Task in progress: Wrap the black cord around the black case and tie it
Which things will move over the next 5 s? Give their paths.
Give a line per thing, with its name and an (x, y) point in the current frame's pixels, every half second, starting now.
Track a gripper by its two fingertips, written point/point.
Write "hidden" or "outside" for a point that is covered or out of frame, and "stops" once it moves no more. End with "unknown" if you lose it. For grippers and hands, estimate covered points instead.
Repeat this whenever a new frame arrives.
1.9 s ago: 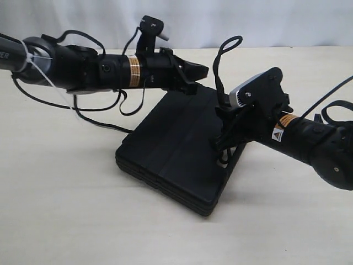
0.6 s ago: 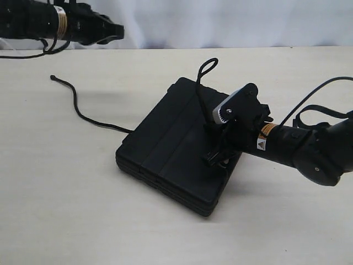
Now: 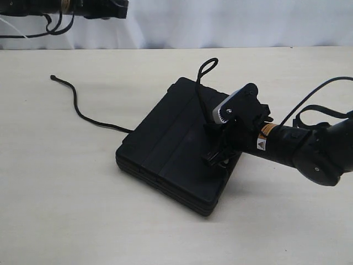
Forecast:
black cord: (162, 108) (162, 108) (162, 108) (162, 108) (172, 105) (180, 106) (182, 108) (183, 106) (184, 105) (186, 107) (184, 108)
robot's left gripper: (118, 2)/(123, 4) (56, 46)/(62, 48) (60, 86)/(81, 89) (72, 87)/(86, 87) (117, 68)/(117, 68) (153, 78)/(153, 78) (170, 85)/(169, 86) (163, 77)/(163, 78) (168, 75)/(167, 75) (181, 79)/(181, 80) (169, 83)/(169, 84)
robot's right gripper: (206, 128)/(208, 127) (206, 128)/(208, 127) (206, 128)/(208, 127) (206, 128)/(208, 127) (206, 128)/(208, 127) (204, 130)/(206, 128) (202, 131)/(204, 130) (202, 131)/(204, 130) (202, 131)/(204, 130) (201, 132)/(203, 131) (198, 136)/(200, 134)

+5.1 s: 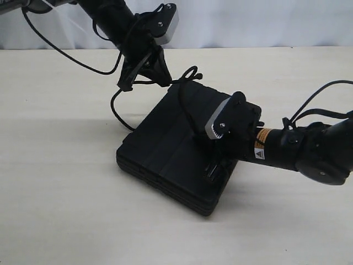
black cord: (183, 109) (186, 110) (189, 109) (191, 108) (192, 107) (192, 107) (190, 107) (190, 106) (189, 106) (187, 102) (177, 101)
robot's left gripper: (169, 83)/(169, 84) (183, 87)/(182, 88) (195, 80)/(194, 81) (196, 79)/(195, 80) (201, 75)/(200, 76) (201, 75)/(200, 76) (191, 70)/(189, 88) (187, 25)/(189, 48) (207, 59)/(208, 80) (209, 70)/(209, 71) (168, 4)/(168, 4)
robot's right gripper: (195, 140)/(197, 138) (185, 155)/(200, 132) (205, 95)/(233, 84) (221, 59)/(229, 78) (217, 58)/(223, 73) (217, 59)/(218, 60) (217, 59)/(217, 60) (219, 44)/(219, 45) (218, 42)/(218, 44) (217, 38)/(219, 49) (236, 83)/(250, 98)

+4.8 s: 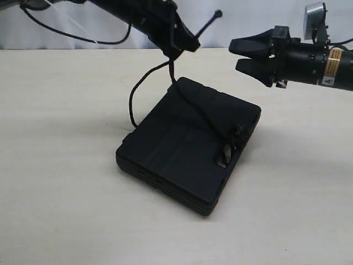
black plastic case: (187, 145) (187, 145) (187, 145) (187, 145) (187, 145) (187, 145) (203, 146) (217, 142) (217, 139) (213, 138) (198, 132)
black cord: (185, 96) (165, 108) (161, 107) (158, 107) (157, 108) (157, 109) (159, 108) (166, 109) (163, 112) (158, 115) (144, 115)
robot's left gripper: (198, 43)/(198, 43) (117, 1)/(118, 2) (104, 6)/(104, 6) (95, 15)/(95, 15) (89, 22)/(89, 22) (89, 23)/(89, 23) (78, 27)/(79, 27) (55, 58)/(56, 58) (26, 80)/(27, 80) (16, 77)/(25, 78) (6, 31)/(37, 32)
robot's right gripper: (229, 46)/(235, 65) (226, 101)/(243, 110) (247, 56)/(267, 52) (274, 106)/(291, 99) (243, 150)/(260, 151) (227, 155)/(244, 158) (239, 148)/(247, 150) (261, 141)/(269, 143) (258, 139)/(266, 141) (257, 138)/(265, 140) (240, 126)/(247, 129)

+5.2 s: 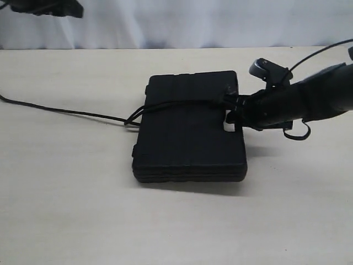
black plastic case: (190, 128) (179, 133) stops
black cord: (136, 114) (126, 115) stops
robot's left gripper: (60, 11)/(88, 14) (99, 43)/(99, 43) (112, 59)/(112, 59) (103, 93)/(103, 93) (55, 152)/(55, 152) outside outside outside outside outside outside
robot's right gripper: (226, 118)/(234, 121) (232, 107)/(250, 108) outside outside outside outside outside outside outside outside outside

